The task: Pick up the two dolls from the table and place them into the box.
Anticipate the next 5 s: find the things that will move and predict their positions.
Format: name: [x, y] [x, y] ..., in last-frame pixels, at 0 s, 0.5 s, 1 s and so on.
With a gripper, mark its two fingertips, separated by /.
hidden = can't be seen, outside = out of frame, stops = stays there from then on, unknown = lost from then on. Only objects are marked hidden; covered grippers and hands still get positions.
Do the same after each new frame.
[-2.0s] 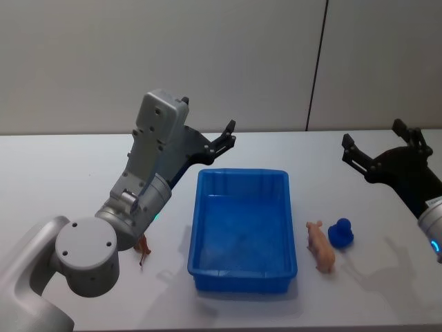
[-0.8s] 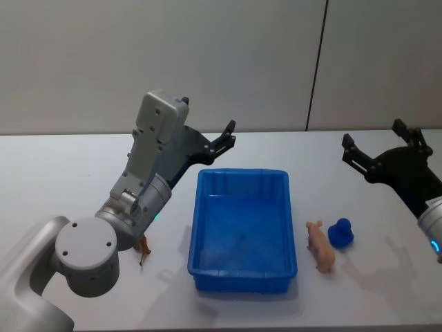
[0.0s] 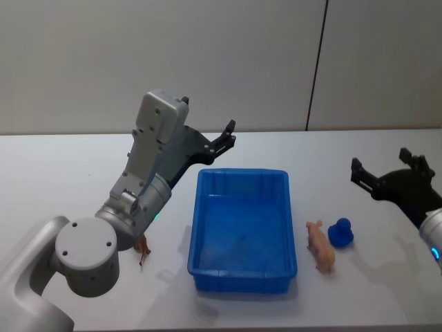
blue rubber duck: [340, 234] [340, 234] [340, 234] [340, 234] [340, 234] [341, 233] [337, 223] [331, 212] [301, 184] [257, 196] [220, 218]
robot's right gripper: [357, 165]/[402, 155] [356, 190]/[398, 182] [349, 208]/[388, 200] [340, 217]/[377, 208] [331, 223]/[366, 213] [332, 223]/[355, 216] [334, 214]/[344, 211] [328, 200]/[336, 197] [298, 168]/[306, 165] [249, 162]/[264, 153] [245, 171]/[275, 154]

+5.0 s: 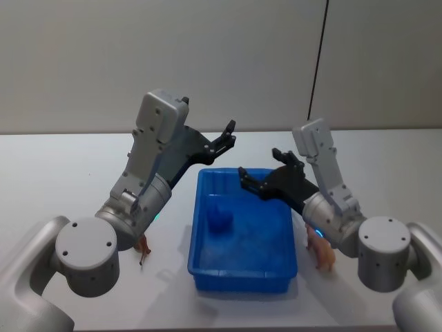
blue rubber duck: [220, 218] [235, 257] [239, 257] [240, 257] [237, 257] stops
pink toy pig: [320, 247] [320, 247] [320, 247] [320, 247] [320, 247] [320, 247] [318, 244] [317, 231] [306, 198] [279, 176] [268, 211]
robot's right gripper: [245, 171]/[275, 154] [277, 189]/[315, 172] [306, 218]/[347, 205] [317, 241]/[357, 229] [313, 253]/[351, 240] [308, 255]/[343, 242] [307, 252]/[327, 244] [309, 243]/[322, 238] [300, 207]/[314, 202] [264, 179]/[278, 172] [247, 183]/[277, 166]

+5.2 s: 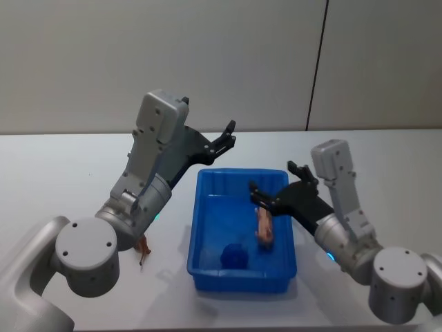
pink toy pig: [264, 225] [247, 226] stops
brown toy lion: [135, 230] [135, 230] [135, 230] [135, 230] [135, 230] [135, 230] [135, 230] [135, 230] [135, 229] [137, 224] [140, 206]
robot's left gripper: [184, 101]/[228, 123] [184, 101]/[228, 123] [173, 111]/[217, 129] [153, 135]/[198, 143] [138, 160]/[181, 162] [124, 181]/[166, 181] [113, 200]/[154, 199] [109, 212]/[149, 211] [117, 221]/[147, 220] [128, 228]/[143, 228] [130, 211]/[145, 212]
robot's right gripper: [253, 184]/[289, 166] [285, 186]/[325, 171] [296, 187]/[337, 173] [299, 188]/[340, 174] stops

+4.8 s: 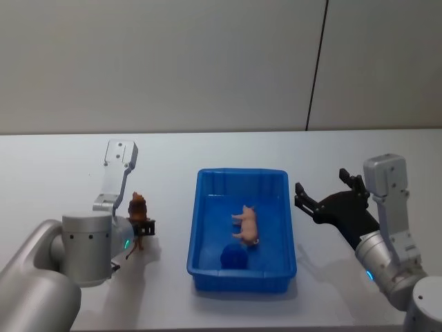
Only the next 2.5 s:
brown toy lion: [137, 220] [144, 185] [166, 149] [201, 157] [226, 199] [224, 215]
robot's left gripper: [129, 221]/[144, 222] [135, 187]/[150, 189] [158, 150]/[173, 153] [188, 132]/[202, 137] [215, 123]/[242, 135] [245, 123]/[272, 141]

